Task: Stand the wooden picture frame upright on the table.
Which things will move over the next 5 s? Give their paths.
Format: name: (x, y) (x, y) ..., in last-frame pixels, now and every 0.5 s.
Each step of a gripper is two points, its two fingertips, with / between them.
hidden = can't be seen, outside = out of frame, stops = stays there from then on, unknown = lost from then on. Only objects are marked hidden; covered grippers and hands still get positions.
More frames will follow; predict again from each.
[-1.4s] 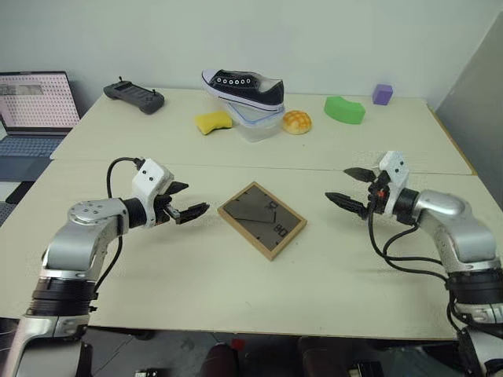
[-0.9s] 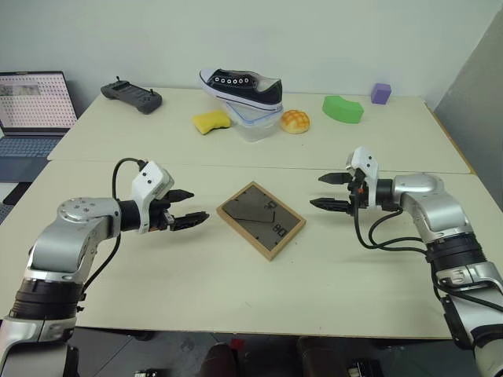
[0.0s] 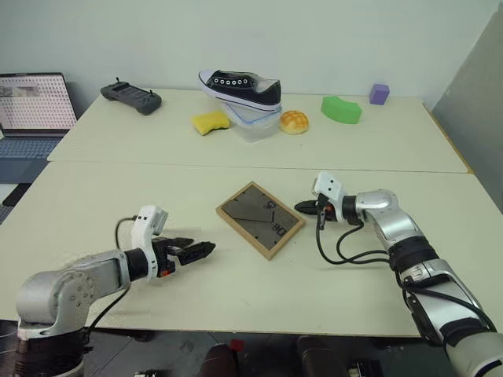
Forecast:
wooden picture frame: (262, 221) (262, 223) (263, 226) (264, 228) (264, 228) (255, 224) (259, 212) (269, 193) (273, 191) (265, 194) (277, 189)
left gripper: (215, 245)/(194, 240) (221, 238)/(205, 232) (228, 235)/(220, 234) (235, 232)/(233, 234) (240, 239)/(234, 242) (254, 240)/(246, 247) (261, 232)/(253, 239) (267, 217)/(261, 224) (272, 221)/(266, 226) (262, 222)/(256, 227) (271, 214)/(263, 220)
right gripper: (294, 207)/(297, 207) (297, 218)/(299, 217) (299, 227)/(301, 227) (301, 230)/(303, 231) (296, 227)/(298, 228) (279, 233)/(281, 235) (283, 216)/(287, 214) (296, 185)/(303, 175) (277, 170)/(285, 156) (282, 191)/(294, 169) (328, 148)/(318, 183)

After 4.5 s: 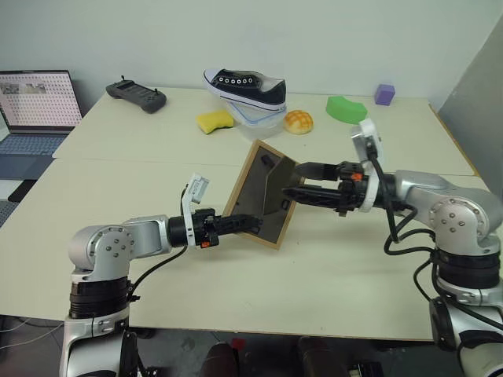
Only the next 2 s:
wooden picture frame: (265, 194) (277, 189) (280, 187) (283, 186) (284, 163)
left gripper: (262, 222)/(256, 227) (271, 214)/(263, 220) (257, 201)/(251, 211) (243, 189)/(240, 202) (234, 189)/(230, 194)
right gripper: (282, 191)/(294, 169) (328, 148)/(318, 183) (320, 156)/(313, 185) (311, 164)/(307, 187) (303, 162)/(297, 180)

